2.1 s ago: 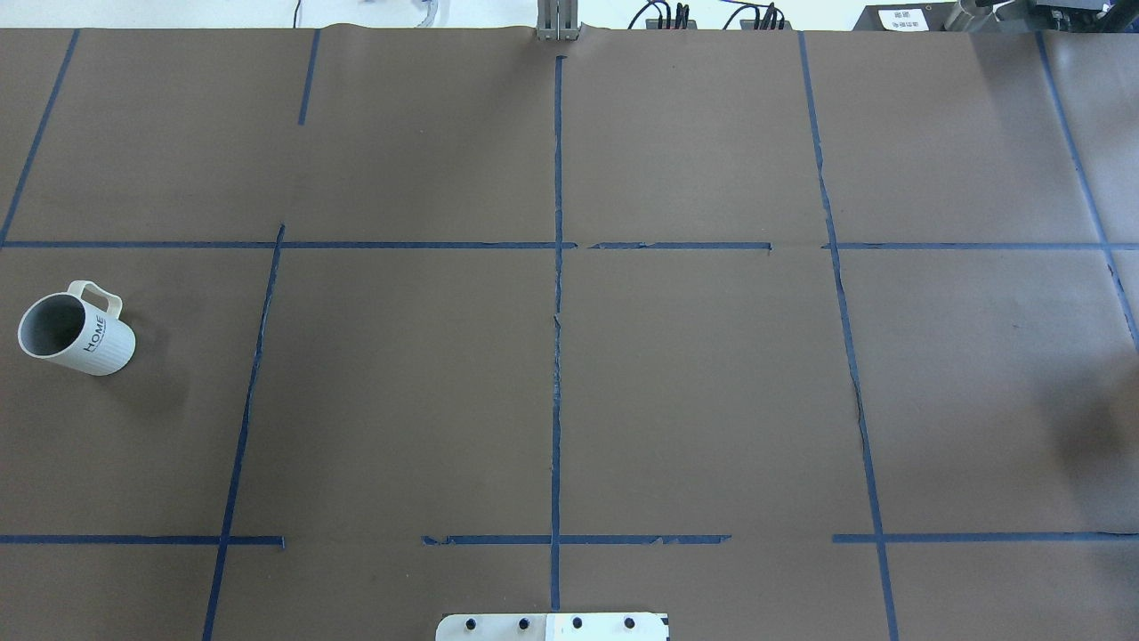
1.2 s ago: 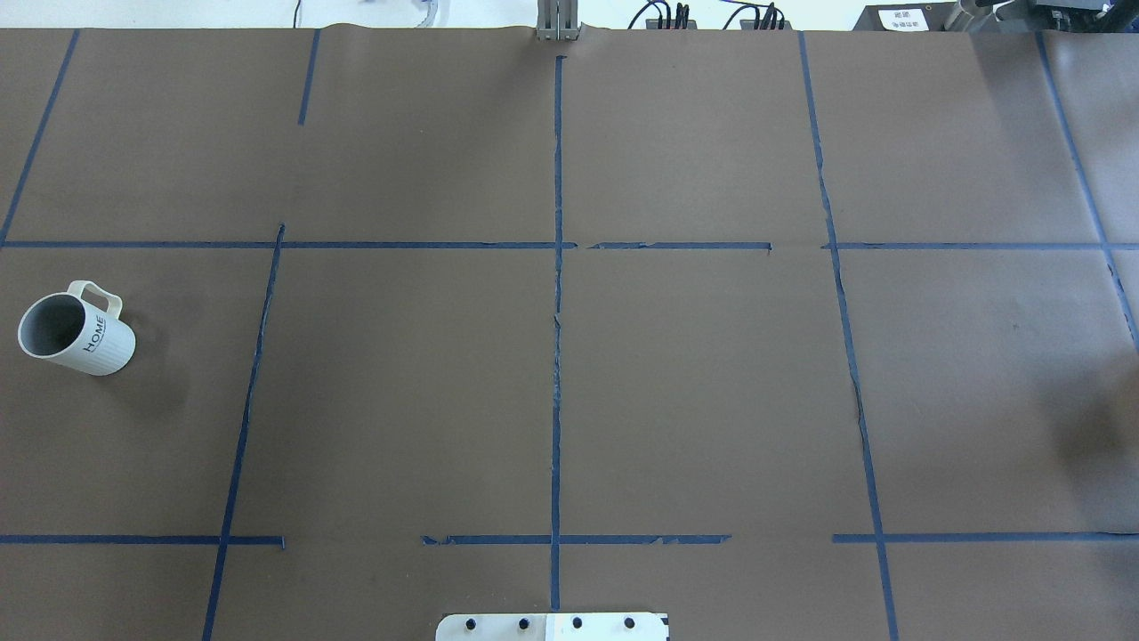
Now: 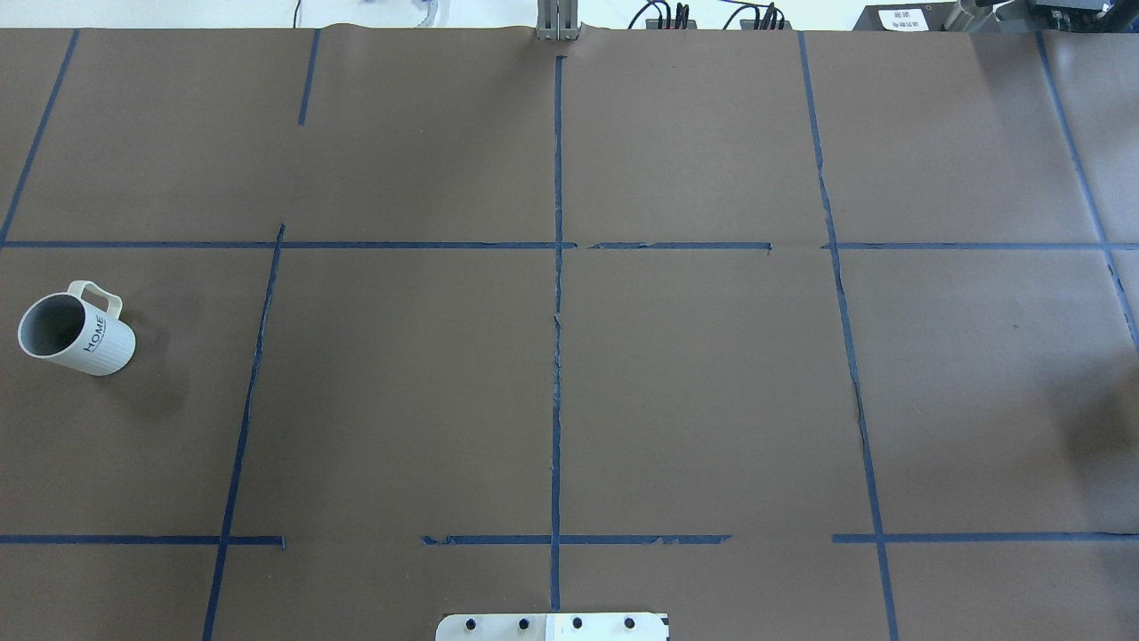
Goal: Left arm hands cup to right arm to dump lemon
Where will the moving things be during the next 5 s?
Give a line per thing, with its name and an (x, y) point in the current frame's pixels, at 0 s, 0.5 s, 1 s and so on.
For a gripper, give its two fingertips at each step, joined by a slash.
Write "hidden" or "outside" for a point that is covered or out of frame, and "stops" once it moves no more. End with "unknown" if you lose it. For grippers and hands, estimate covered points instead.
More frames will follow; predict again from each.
white mug: (78, 331) (78, 331) (78, 331) (78, 331) (78, 331) (143, 282) (308, 237) (498, 227) (608, 202) (657, 188) (694, 185)
robot's left gripper: outside outside outside outside/(58, 331) (27, 340)/(70, 345) (102, 290)/(105, 291) (272, 230)/(274, 229) (457, 232)/(460, 231) (573, 214)/(576, 212) (640, 193)/(643, 191) (654, 198)/(656, 196)
robot's right gripper: outside outside outside outside outside outside (1075, 161)/(1135, 148) (901, 121)/(969, 105) (792, 145)/(861, 127) (718, 187)/(790, 156) (686, 225)/(756, 186)

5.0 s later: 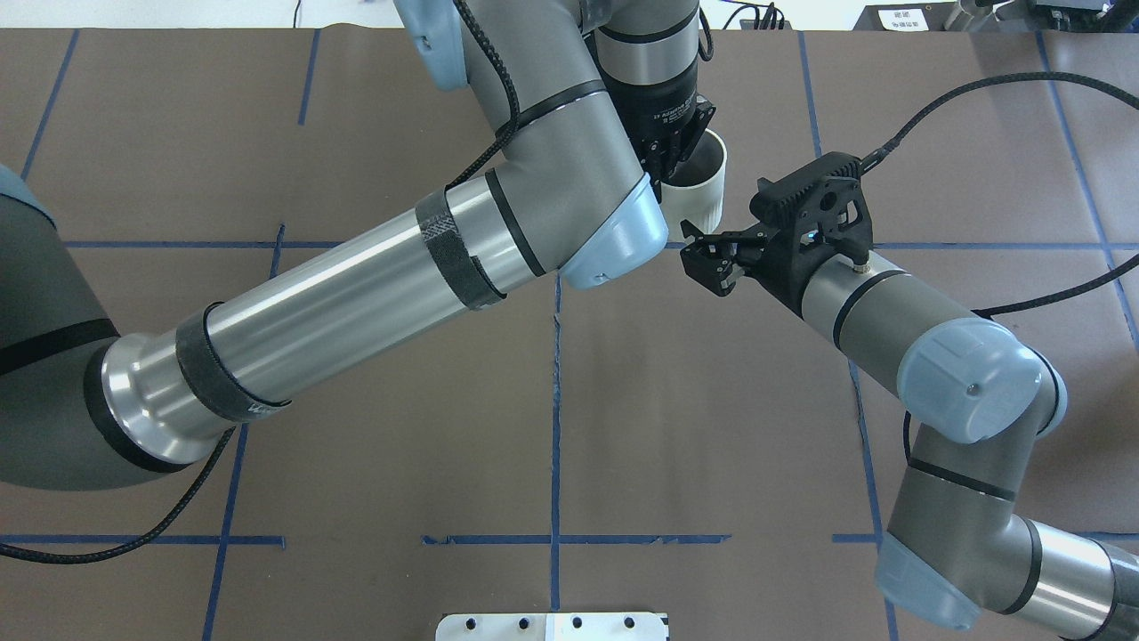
white mug: (694, 185) (705, 197) (714, 203) (720, 203) (725, 201) (732, 196) (775, 192) (944, 199) (1094, 248) hidden hidden
robot's left gripper: (654, 198)/(656, 196) (667, 212)/(670, 210) (676, 220)/(679, 218) (684, 223)/(686, 221) (685, 226)/(690, 222) (674, 234)/(716, 204) (614, 185)/(695, 122) (548, 171)/(629, 105) (547, 169)/(628, 103) (550, 167)/(633, 100) (551, 165)/(635, 96)
robot's right gripper: (686, 224)/(756, 186) (675, 243)/(744, 202) (676, 243)/(744, 201) (677, 243)/(745, 201) (682, 235)/(746, 197) (687, 234)/(750, 196) (724, 233)/(788, 198) (883, 232)/(951, 212) (1053, 275)/(1109, 272) outside outside

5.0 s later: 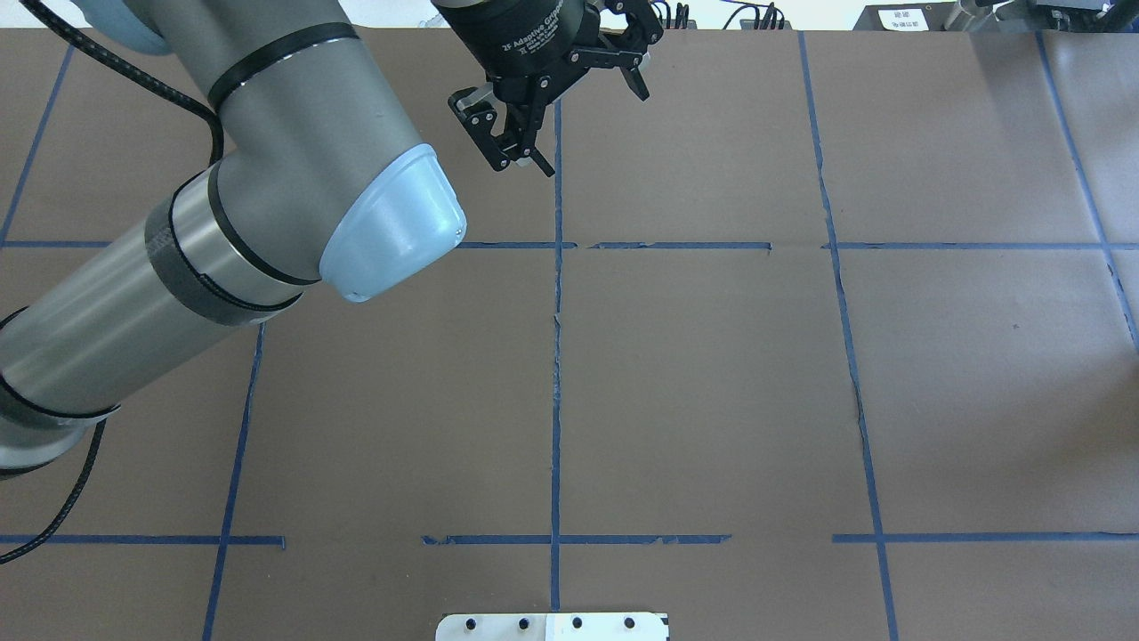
white mug: hidden hidden hidden hidden hidden hidden hidden hidden (961, 82) (802, 117) (687, 162)
robot's left gripper: (551, 165)/(635, 96) (550, 157)/(635, 86) (551, 157)/(638, 85) (551, 156)/(638, 84) (550, 154)/(637, 84) (547, 156)/(633, 87) (544, 152)/(630, 85) (541, 147)/(625, 83) (562, 131)/(645, 76) (573, 121)/(659, 75) (509, 154)/(595, 112)
robot's right gripper: outside outside outside outside outside outside outside (1066, 79)/(1050, 131) (903, 91)/(934, 113) (736, 137)/(789, 142) (621, 189)/(684, 186)

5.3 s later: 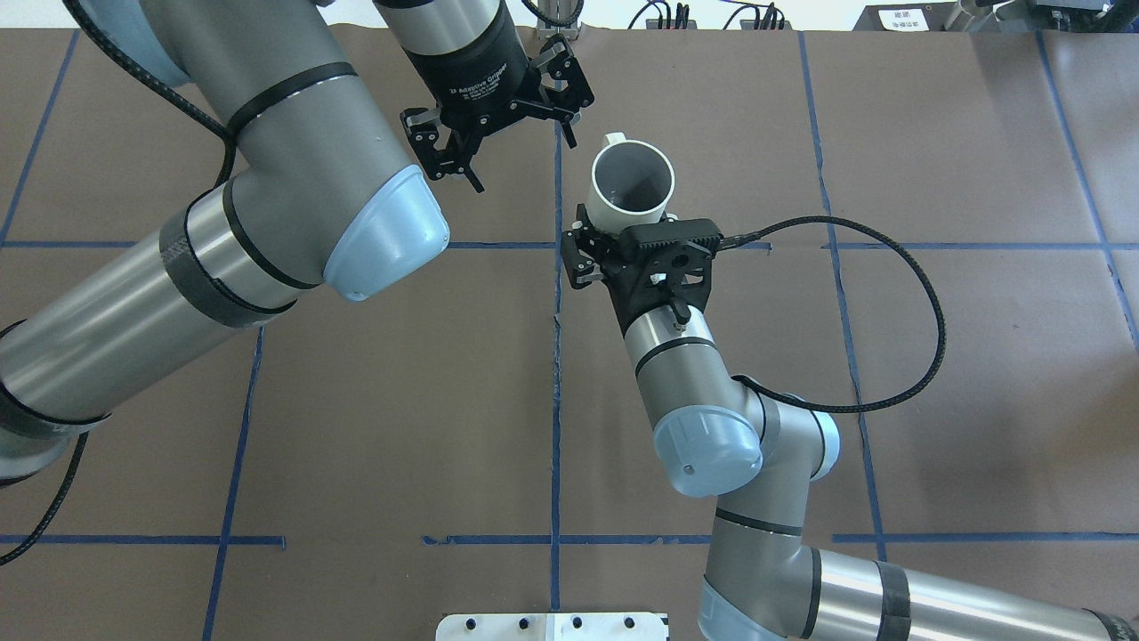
white mug: (630, 187) (615, 200) (611, 210) (605, 219) (605, 217) (603, 213) (610, 167) (470, 192) (313, 226) (194, 266) (94, 310)
robot's left gripper: (485, 181)/(568, 141) (506, 220)/(588, 183) (526, 244)/(600, 214) (543, 240)/(607, 213) (546, 233)/(597, 212) (566, 224)/(574, 221) (569, 185)/(574, 183) (458, 144)/(463, 141) (284, 211)/(289, 210) (135, 255)/(139, 255) (58, 307)/(62, 307)
robot's right gripper: (585, 208)/(651, 202) (567, 223)/(635, 212) (569, 225)/(637, 213) (570, 233)/(638, 220) (569, 232)/(638, 219) (565, 232)/(636, 216) (587, 264)/(661, 243) (607, 265)/(678, 243) (710, 214)/(780, 191) (864, 150)/(932, 131) (985, 137)/(1050, 119)

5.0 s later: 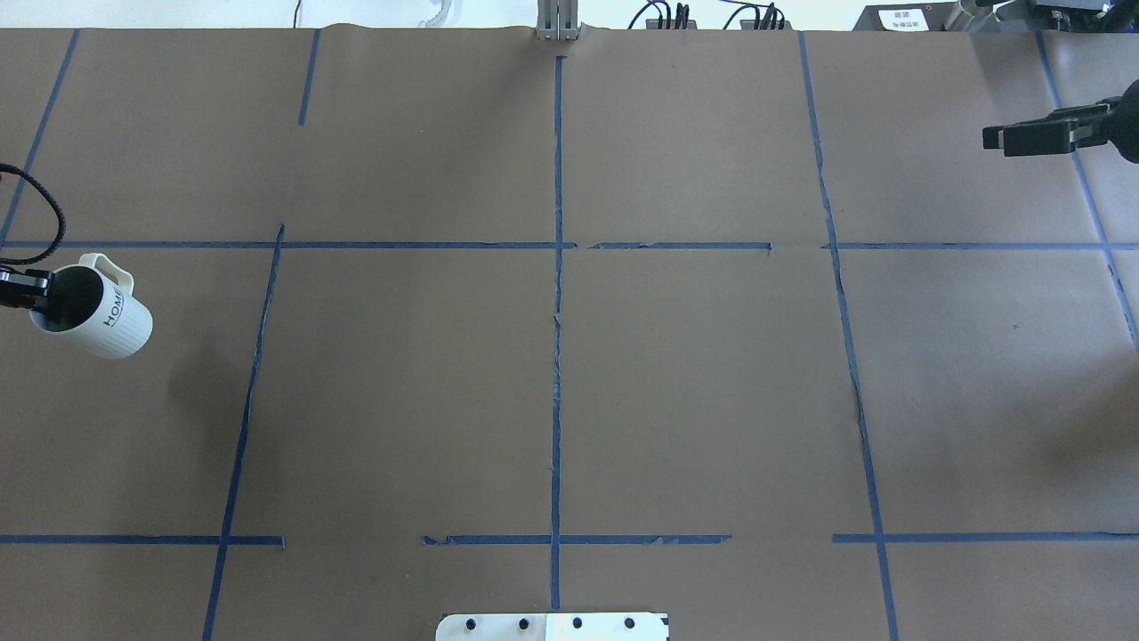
white mug: (94, 310) (92, 322) (97, 333) stops
robot's left gripper: (58, 307)/(62, 307) (55, 318)/(59, 318) (45, 324)/(66, 324) outside outside outside outside outside outside outside outside
robot's right gripper: (984, 137)/(1050, 119) (992, 140)/(1057, 122) (1031, 131)/(1096, 116) outside outside outside outside outside outside outside outside

